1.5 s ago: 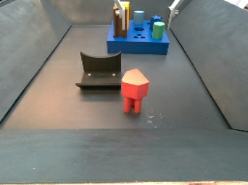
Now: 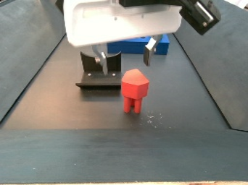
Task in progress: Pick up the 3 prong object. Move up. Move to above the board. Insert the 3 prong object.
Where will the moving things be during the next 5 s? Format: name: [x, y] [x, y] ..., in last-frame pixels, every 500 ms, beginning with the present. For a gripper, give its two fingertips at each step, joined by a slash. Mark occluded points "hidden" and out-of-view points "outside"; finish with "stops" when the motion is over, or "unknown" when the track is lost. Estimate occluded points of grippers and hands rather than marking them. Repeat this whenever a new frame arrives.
red three-prong peg: [134, 90] [134, 90] [133, 90] [131, 90] [130, 86] [129, 72] [119, 49] [110, 25] hidden hidden hidden
gripper: [109, 75]/[144, 67] [113, 96]/[144, 84] [123, 97]/[136, 91] [119, 96]/[133, 90] [118, 93]/[132, 88] [117, 77]/[132, 72] [98, 61]/[118, 57] [98, 28]/[119, 26] outside outside outside

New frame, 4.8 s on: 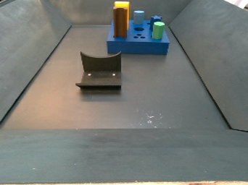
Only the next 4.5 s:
red three-prong peg: hidden hidden hidden hidden [141, 4] [142, 11] [144, 18] [144, 21] stops
gripper: outside outside outside outside [134, 3]/[145, 2] [135, 13]/[145, 12] [138, 20]/[148, 19] [137, 22]/[146, 21] [137, 23]/[146, 22] [136, 23]/[144, 21]

